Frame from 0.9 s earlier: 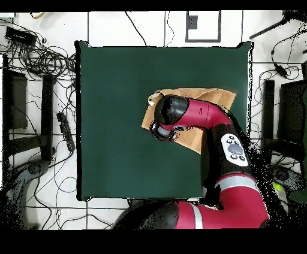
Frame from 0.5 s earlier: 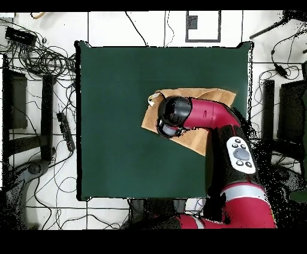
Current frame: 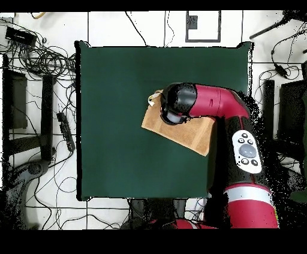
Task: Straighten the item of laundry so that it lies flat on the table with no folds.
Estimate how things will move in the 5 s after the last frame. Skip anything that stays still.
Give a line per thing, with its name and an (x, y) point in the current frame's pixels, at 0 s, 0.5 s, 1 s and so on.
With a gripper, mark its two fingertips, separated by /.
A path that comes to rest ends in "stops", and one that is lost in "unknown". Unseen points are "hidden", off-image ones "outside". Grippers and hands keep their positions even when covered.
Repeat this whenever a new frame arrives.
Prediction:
gripper: (177, 115)/(177, 115) (174, 96)/(174, 96) (165, 86)/(165, 86) (158, 87)/(158, 87) (161, 96)/(161, 96) (157, 101)/(157, 101) (152, 101)/(152, 101) (160, 102)/(160, 102) (166, 103)/(166, 103) stops

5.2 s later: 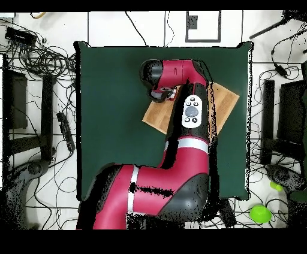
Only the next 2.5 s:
orange-brown towel: (190, 113) (193, 107) stops
gripper: (170, 98)/(170, 98) (180, 83)/(180, 83) (184, 75)/(184, 75) (187, 69)/(187, 69) (192, 64)/(192, 64) (201, 58)/(201, 58)

